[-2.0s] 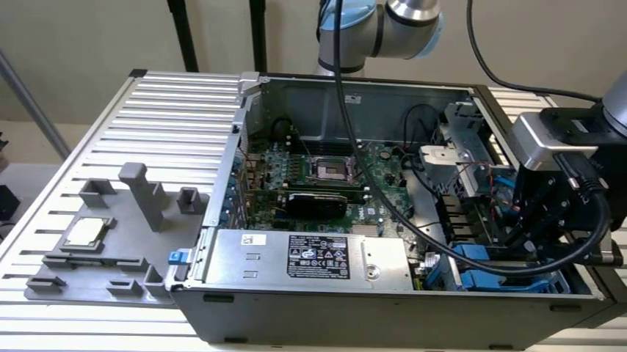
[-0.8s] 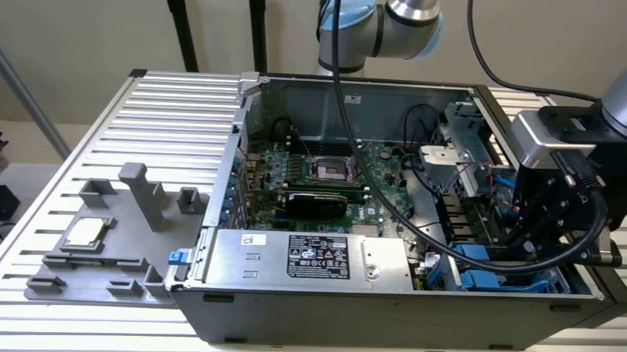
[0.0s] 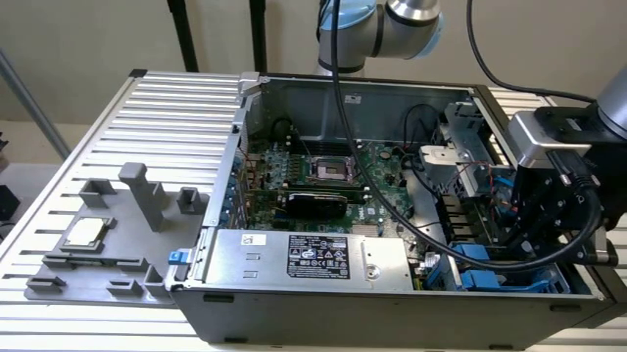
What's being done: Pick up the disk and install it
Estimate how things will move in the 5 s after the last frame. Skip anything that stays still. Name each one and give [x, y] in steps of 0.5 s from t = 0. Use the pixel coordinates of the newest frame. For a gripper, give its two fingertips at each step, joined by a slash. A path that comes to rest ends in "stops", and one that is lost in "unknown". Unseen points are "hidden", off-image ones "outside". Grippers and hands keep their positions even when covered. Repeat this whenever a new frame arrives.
gripper: [515, 245]/[518, 251] [515, 244]/[517, 250] [515, 245]/[518, 251] [514, 246]/[517, 252] [513, 247]/[516, 253] [512, 248]/[515, 254] [512, 247]/[515, 254] [513, 242]/[519, 254] [513, 239]/[519, 251] [505, 240]/[511, 253] [492, 240]/[497, 253]

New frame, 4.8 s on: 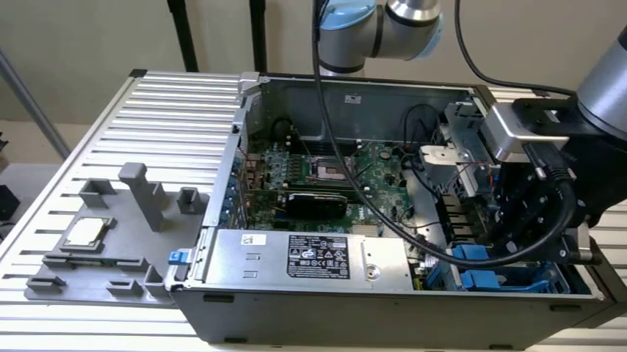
gripper: [498, 241]/[503, 253] [484, 240]/[489, 252] [480, 239]/[485, 252] [480, 239]/[485, 252] [480, 239]/[485, 252] [480, 239]/[485, 252] [484, 232]/[489, 245] [490, 222]/[495, 235] [494, 209]/[505, 233] [507, 207]/[518, 231] [520, 206]/[532, 229]

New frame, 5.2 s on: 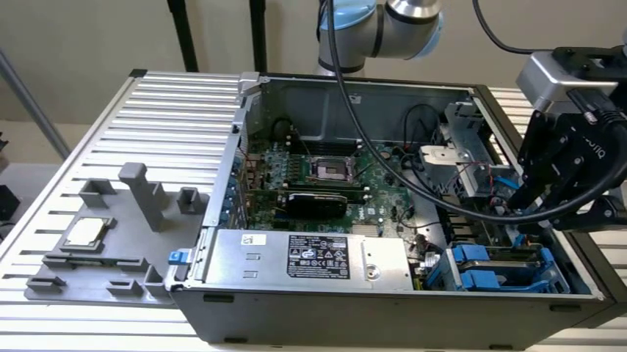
gripper: [520, 207]/[532, 230] [518, 208]/[530, 230] [519, 208]/[530, 228] [522, 214]/[526, 223] [522, 216]/[525, 221] [512, 215]/[515, 221] [507, 218]/[509, 224] [510, 230]/[512, 236] [511, 237]/[514, 242] [512, 241]/[514, 246] [511, 243]/[514, 248]

